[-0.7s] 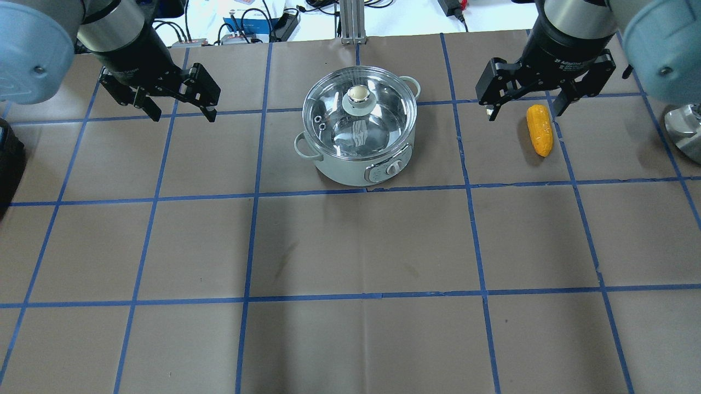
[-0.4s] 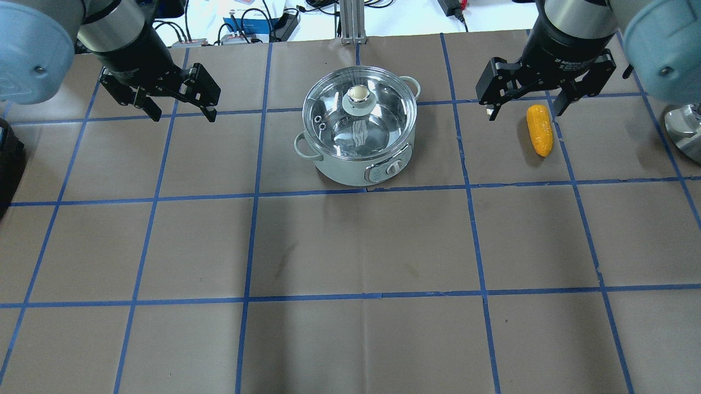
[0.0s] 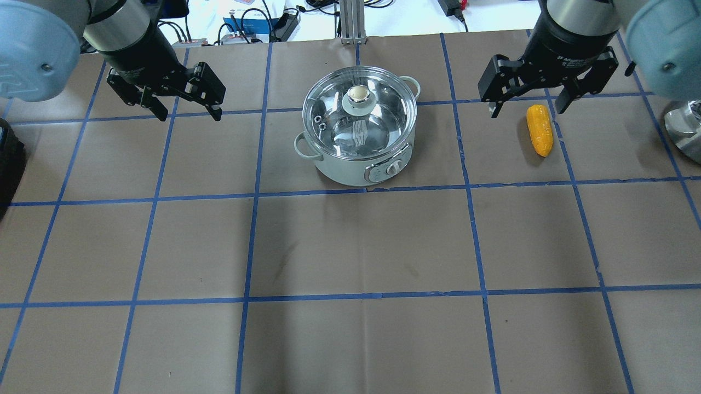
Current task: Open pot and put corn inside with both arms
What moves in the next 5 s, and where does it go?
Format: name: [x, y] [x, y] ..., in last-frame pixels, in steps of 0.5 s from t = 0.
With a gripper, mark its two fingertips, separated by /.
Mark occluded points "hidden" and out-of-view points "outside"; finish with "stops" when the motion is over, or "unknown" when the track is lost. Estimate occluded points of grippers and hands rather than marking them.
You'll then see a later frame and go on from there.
glass pot lid: [359, 112] [359, 112] [359, 112] [359, 112] [359, 112] [341, 108] [284, 97] [227, 86] [195, 129] [196, 157] [203, 165]
yellow corn cob: [539, 129] [539, 129] [539, 129] [539, 129] [540, 128] [531, 120] [487, 103] [444, 87] [379, 111] [359, 128] [360, 131]
robot's left gripper: [170, 117]/[220, 116] [244, 110]/[293, 106] [316, 102]/[361, 96] [331, 100]/[373, 92] [334, 99]/[375, 91] [342, 100]/[369, 96] [330, 82]/[354, 78] [215, 67]/[239, 67] [165, 118]/[186, 119] [185, 148]/[203, 150] [180, 144]/[211, 146]
robot's right gripper: [497, 107]/[558, 104] [547, 69]/[604, 65] [555, 88]/[598, 86] [530, 123]/[564, 121] [528, 131]/[551, 130] [542, 119]/[558, 118] [555, 84]/[575, 84] [435, 83]/[454, 84] [355, 107]/[372, 108] [352, 131]/[368, 131] [349, 129]/[378, 129]

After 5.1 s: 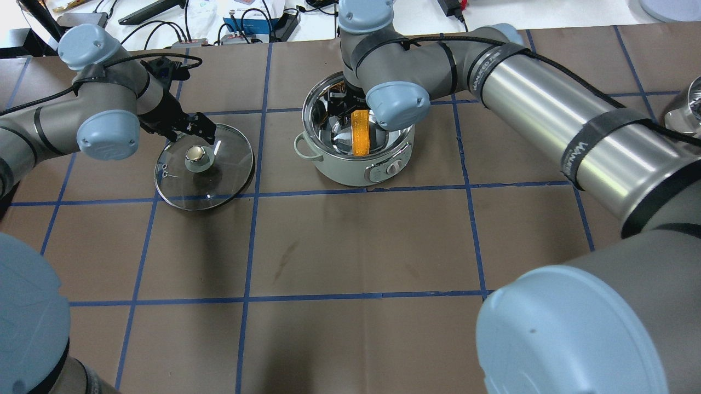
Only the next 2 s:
robot's left gripper: [177, 139]/[212, 141] [146, 109]/[187, 110] [151, 96]/[200, 96] [167, 118]/[216, 116] [158, 117]/[208, 118]
robot's right gripper: [349, 122]/[385, 122] [400, 97]/[449, 97] [471, 120]/[525, 122] [484, 132]/[538, 130] [484, 132]/[540, 129]

